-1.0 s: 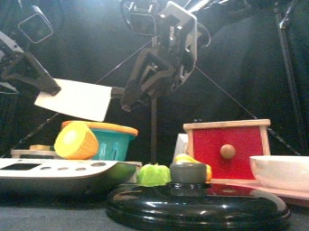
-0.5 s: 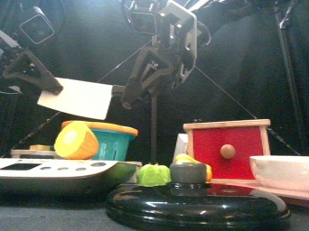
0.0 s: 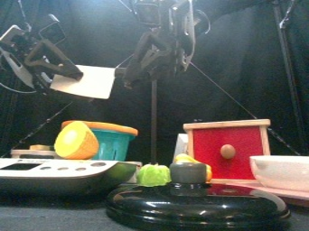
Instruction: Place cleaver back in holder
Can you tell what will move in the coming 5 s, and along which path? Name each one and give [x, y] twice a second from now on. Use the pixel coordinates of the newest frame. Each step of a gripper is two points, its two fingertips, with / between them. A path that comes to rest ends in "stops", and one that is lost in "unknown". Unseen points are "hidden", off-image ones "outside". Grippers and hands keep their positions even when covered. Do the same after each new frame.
toy cleaver with white blade: [91, 81] [117, 80] [142, 81] [170, 95] [185, 106] [190, 113] [192, 117] [193, 120] [192, 122] [192, 125] [191, 126]
robot's left gripper: [87, 90]/[76, 71] [96, 66]/[89, 48] [90, 68]/[84, 55] [89, 67]/[83, 54] [89, 68]/[82, 55] [88, 71]/[81, 58] stops
robot's right gripper: [131, 70]/[134, 79] [149, 66]/[153, 74] [162, 63]/[168, 70] [180, 75]/[187, 80] [194, 84]/[201, 87] [195, 90]/[201, 92] [195, 94]/[202, 96] [196, 95]/[202, 97] [195, 98]/[202, 100] [196, 101]/[203, 103] [193, 103]/[200, 104]

